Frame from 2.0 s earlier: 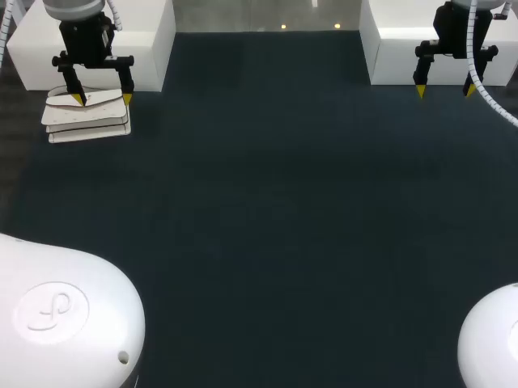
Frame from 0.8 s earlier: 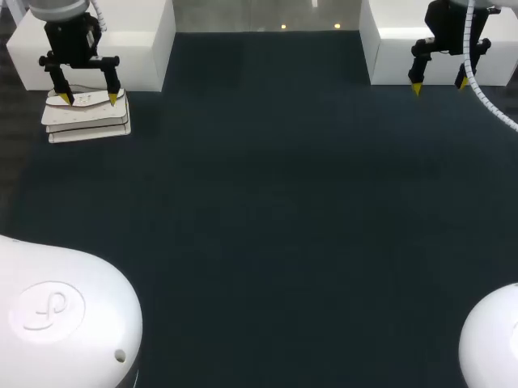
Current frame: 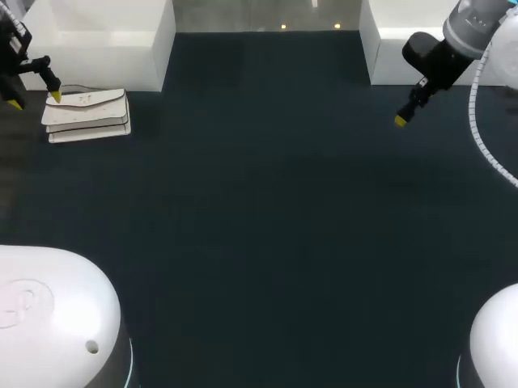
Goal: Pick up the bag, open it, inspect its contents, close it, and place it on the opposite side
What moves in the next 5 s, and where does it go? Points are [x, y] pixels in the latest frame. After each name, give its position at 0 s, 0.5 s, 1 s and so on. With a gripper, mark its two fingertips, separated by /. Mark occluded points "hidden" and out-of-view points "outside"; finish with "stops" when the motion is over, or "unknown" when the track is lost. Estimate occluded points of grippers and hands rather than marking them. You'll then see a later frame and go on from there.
white handbag: [87, 115] [87, 115] [87, 115] [87, 115] [87, 115] [87, 115] [87, 115] [87, 115] [87, 115] [95, 117] [109, 121]
left gripper: [22, 110]/[59, 103] [20, 110]/[54, 99] [19, 113]/[50, 101] [18, 114]/[47, 100] [17, 117]/[44, 101] [20, 122]/[44, 103] [26, 129]/[47, 108] [36, 124]/[50, 108] [43, 120]/[53, 109] [54, 119]/[63, 112] [68, 120]/[79, 116]
right gripper: [398, 125]/[406, 108] [388, 139]/[393, 110] [377, 142]/[376, 111] [367, 139]/[365, 110] [359, 140]/[356, 111] [355, 140]/[353, 112] stops

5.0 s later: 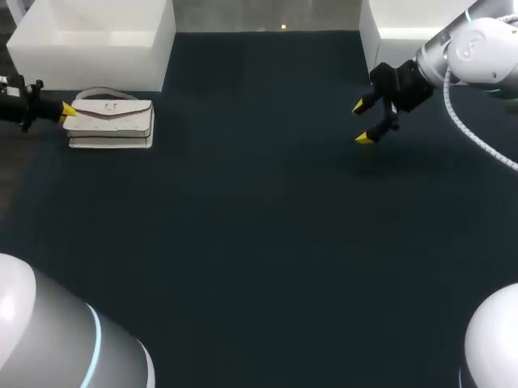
white handbag: [109, 121] [130, 128] [155, 132] [188, 143] [213, 148] [230, 150] [243, 146] [248, 145] stops
left gripper: [68, 120]/[79, 116] [89, 123]/[100, 119] [114, 124]/[125, 120] [147, 135]/[158, 131] [172, 141]/[182, 137] [190, 144]/[200, 141] [202, 145]/[211, 140] [208, 148]/[219, 137] [206, 148]/[216, 137] [203, 146]/[213, 137] [207, 145]/[216, 141]

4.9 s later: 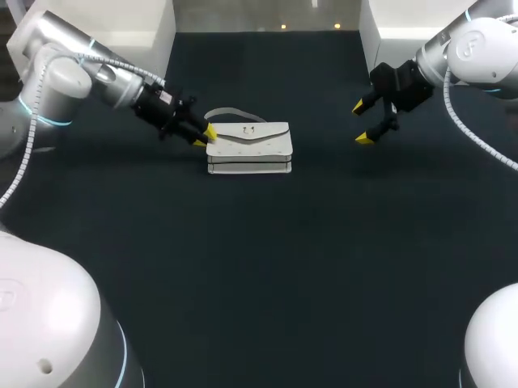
white handbag: [249, 145] [252, 145] [253, 145] [259, 145] [271, 142] stops
left gripper: [206, 145]/[216, 141] [210, 145]/[217, 144] [212, 146]/[219, 144] [219, 145]/[226, 143] [231, 143]/[239, 141] [230, 141]/[237, 139] [227, 144]/[240, 133] [213, 125]/[236, 113] [201, 99]/[226, 103] [195, 74]/[217, 93] [210, 64]/[214, 95]
right gripper: [355, 140]/[352, 112] [355, 140]/[352, 112] [355, 140]/[352, 112] [355, 140]/[352, 112] [355, 140]/[352, 112] [355, 140]/[352, 112] [355, 140]/[352, 112] [355, 140]/[350, 110] [345, 132]/[341, 101] [336, 123]/[334, 91] [333, 129]/[332, 95]

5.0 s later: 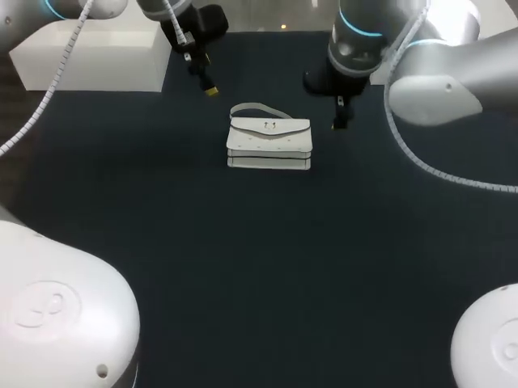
left gripper: [210, 64]/[214, 95] [215, 64]/[216, 93] [226, 65]/[225, 97] [232, 66]/[229, 102] [237, 68]/[232, 106] [238, 71]/[233, 108] [238, 73]/[233, 110] [240, 77]/[235, 115] [242, 79]/[237, 116] [243, 80]/[238, 117] [248, 86]/[241, 123]
right gripper: [333, 129]/[332, 95] [334, 139]/[333, 103] [321, 154]/[321, 116] [306, 166]/[306, 128] [298, 171]/[300, 133] [293, 171]/[296, 133] [290, 171]/[292, 133] [290, 170]/[292, 133] [290, 164]/[291, 135] [289, 153]/[290, 138] [289, 150]/[289, 139]

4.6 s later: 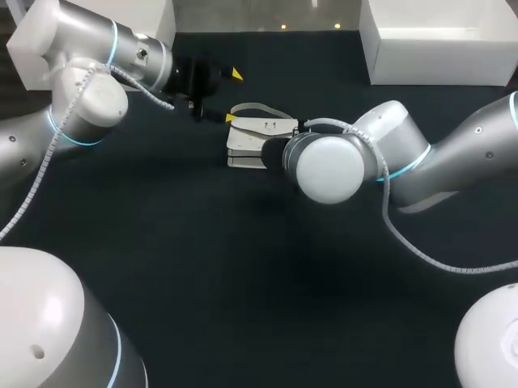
left gripper: [244, 80]/[238, 117] [249, 87]/[241, 124] [254, 94]/[244, 131] [257, 101]/[248, 133] [259, 113]/[252, 136] [257, 123]/[252, 138] [256, 127]/[252, 139] [258, 129]/[255, 136] [258, 124]/[255, 129] [257, 115]/[254, 119] [256, 106]/[253, 108]

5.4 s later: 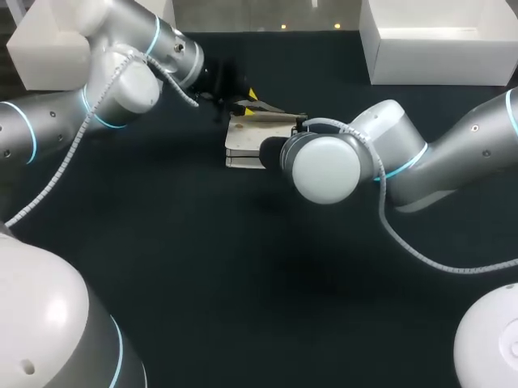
white handbag: [268, 138] [268, 138] [268, 137] [268, 137] [268, 133] [268, 125] [268, 117] [267, 115] [267, 115] [268, 113] [270, 111]
left gripper: [258, 100]/[255, 114] [257, 108]/[256, 120] [260, 104]/[259, 116] [261, 107]/[260, 114] [263, 102]/[262, 108] [263, 91]/[261, 96] [262, 80]/[260, 86] [260, 77]/[258, 82] [258, 76]/[257, 81] [259, 73]/[257, 78] [261, 71]/[259, 76]
right gripper: [287, 148]/[288, 141] [287, 148]/[288, 141] [287, 148]/[288, 141] [287, 148]/[288, 141] [287, 143]/[288, 136] [288, 131]/[289, 124] [291, 118]/[292, 111] [293, 109]/[294, 102] [294, 105]/[295, 99] [289, 104]/[290, 98] [290, 102]/[291, 96]

